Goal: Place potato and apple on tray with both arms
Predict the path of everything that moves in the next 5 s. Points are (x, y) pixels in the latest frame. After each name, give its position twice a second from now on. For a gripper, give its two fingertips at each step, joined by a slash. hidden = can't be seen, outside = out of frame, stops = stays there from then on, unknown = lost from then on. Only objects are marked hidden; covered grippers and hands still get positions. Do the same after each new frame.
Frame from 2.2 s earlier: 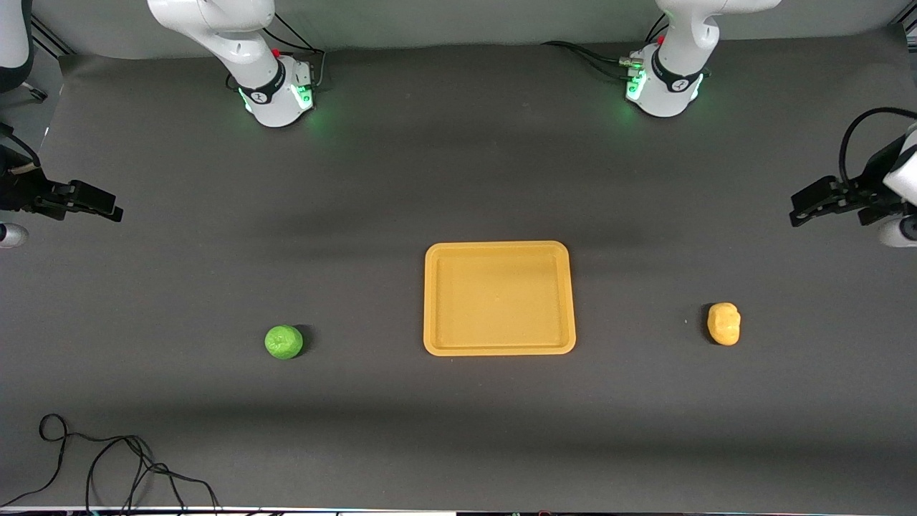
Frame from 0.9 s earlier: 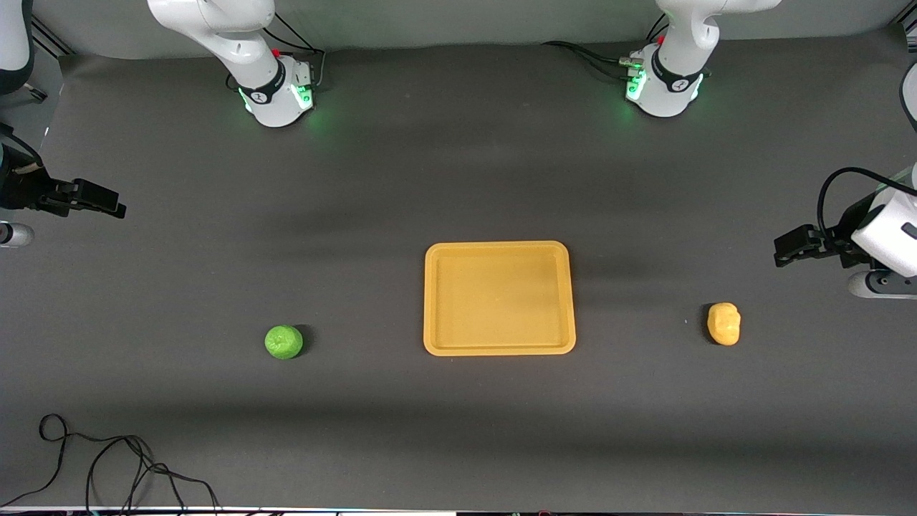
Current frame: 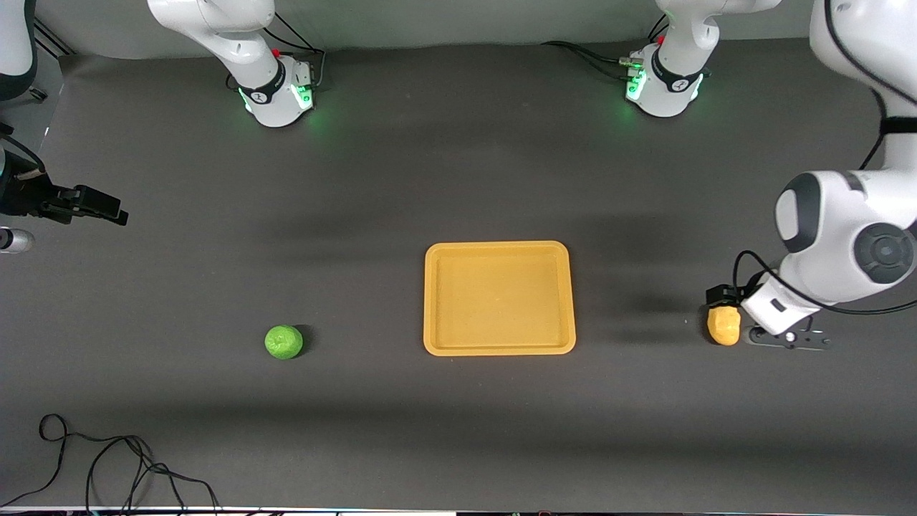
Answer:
yellow potato: (724, 324) (724, 324) (724, 324) (724, 324) (724, 324) (723, 324) (657, 308) hidden hidden hidden hidden
robot's left gripper: (714, 304)/(758, 307) (715, 309)/(758, 315) (723, 315)/(767, 322) (714, 325)/(756, 332) (711, 327)/(748, 333) (714, 328)/(739, 332) (667, 318)/(694, 319) (557, 299)/(582, 299) (550, 301)/(573, 301) (535, 299)/(559, 299) (533, 301)/(561, 301)
robot's right gripper: (73, 218)/(124, 220) (72, 219)/(123, 220) (62, 217)/(115, 218) (65, 216)/(117, 217) (68, 218)/(120, 219) (69, 218)/(120, 220) (72, 219)/(123, 220) (89, 230)/(140, 230) (150, 255)/(203, 250) (182, 316)/(233, 310) (228, 338)/(271, 334)

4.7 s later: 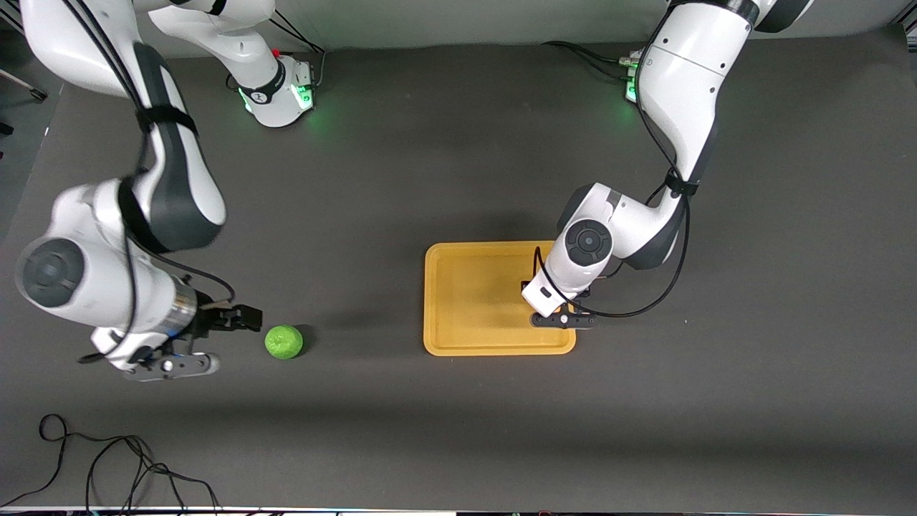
green apple: (284, 341) (284, 341) (284, 341) (280, 343) (297, 340) (354, 327) (451, 298) (483, 300) stops
robot's left gripper: (535, 299)/(558, 300) (540, 306)/(582, 306) (647, 276)/(701, 277) (770, 238)/(827, 234) (798, 238)/(859, 231) (799, 243)/(858, 236) (794, 239)/(853, 237) (787, 239)/(845, 238) (787, 234)/(845, 234) stops
robot's right gripper: (207, 331)/(254, 325) (246, 333)/(286, 329) (261, 341)/(298, 338) (268, 346)/(298, 343) (246, 347)/(280, 344) (337, 325)/(373, 329) (434, 295)/(467, 303) (465, 300)/(496, 307) (468, 300)/(498, 306) (466, 300)/(500, 308) (441, 275)/(484, 287)

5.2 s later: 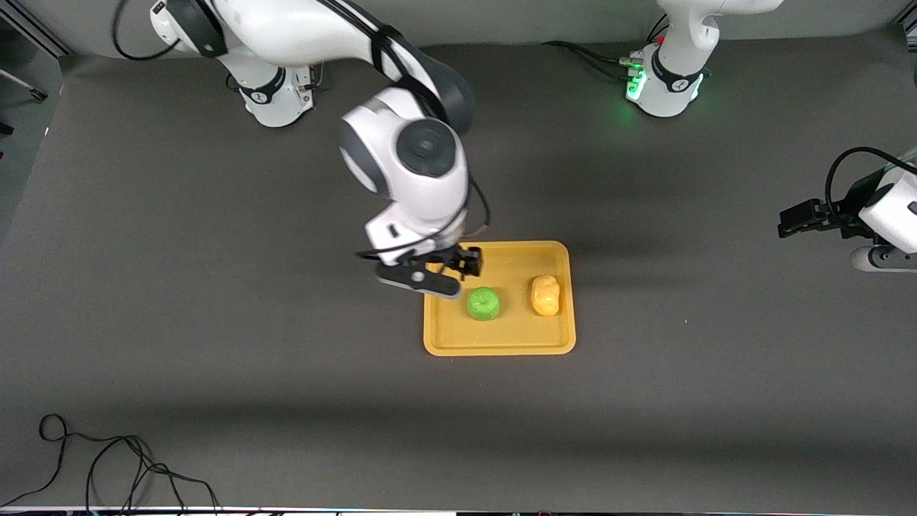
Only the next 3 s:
robot's left gripper: (782, 232)/(840, 233) (783, 234)/(841, 234) (781, 238)/(838, 236) (775, 239)/(832, 237) (774, 244)/(831, 242) (777, 249)/(836, 247) (778, 250)/(837, 248)
robot's right gripper: (411, 264)/(458, 276) (244, 253)/(301, 252) (110, 224)/(169, 220) (56, 222)/(114, 223) stops

